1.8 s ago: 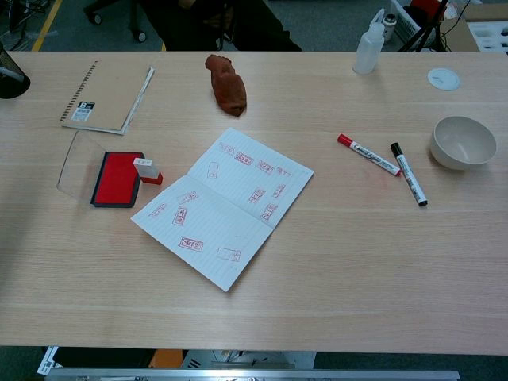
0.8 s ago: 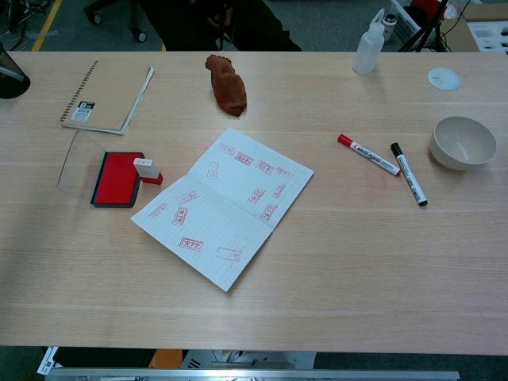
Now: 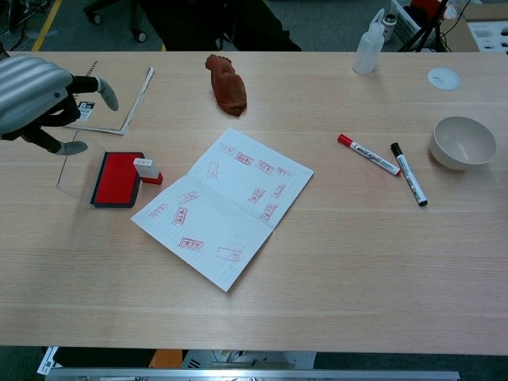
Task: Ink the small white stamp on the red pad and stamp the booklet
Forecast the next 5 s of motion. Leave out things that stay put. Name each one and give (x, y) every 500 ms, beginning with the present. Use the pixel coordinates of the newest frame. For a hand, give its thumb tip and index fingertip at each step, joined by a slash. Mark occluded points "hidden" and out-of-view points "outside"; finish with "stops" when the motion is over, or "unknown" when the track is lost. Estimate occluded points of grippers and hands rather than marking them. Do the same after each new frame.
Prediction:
five-fingered robot hand: (86, 146)/(116, 109) (118, 154)/(148, 122) (129, 164)/(150, 142) (127, 175)/(148, 156) (134, 182)/(154, 163) (136, 181)/(152, 165) (137, 180)/(152, 167) (140, 178)/(152, 168) (143, 175)/(152, 168) stops

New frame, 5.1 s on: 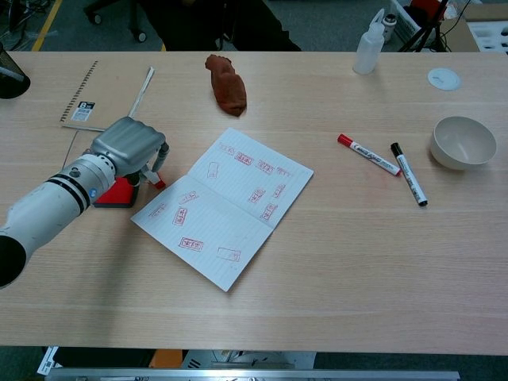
small white stamp with red base: (152, 174) (142, 165) (120, 164) (120, 167) (122, 166) (123, 167) (133, 166) (167, 184) (191, 204) (192, 214) (192, 217)
five-fingered robot hand: (147, 175)/(155, 171) (133, 166)/(144, 161) (112, 165)/(122, 160) (111, 167)/(121, 161) (114, 167)/(124, 161) (114, 167)/(125, 162) (123, 165)/(134, 160) (157, 183)/(169, 178) (181, 203)/(194, 197) (184, 212)/(196, 207) (184, 215)/(197, 210)

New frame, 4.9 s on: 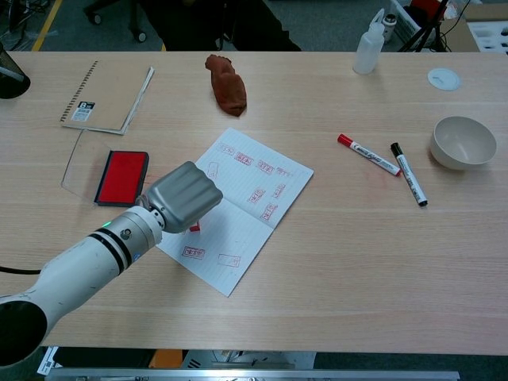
small white stamp with red base: (192, 217) (193, 217) (193, 216) (182, 197) (171, 178) (166, 171) (173, 164) (168, 153) (160, 155) stops
five-fingered robot hand: (184, 215)/(197, 210) (185, 215)/(198, 210) (185, 214)/(198, 209) (172, 196)/(185, 190) (161, 177)/(173, 172) (157, 170)/(169, 163) (164, 164)/(175, 156) (160, 153)/(171, 146) (152, 156)/(164, 148) (149, 156)/(176, 132) (112, 135)/(136, 99)

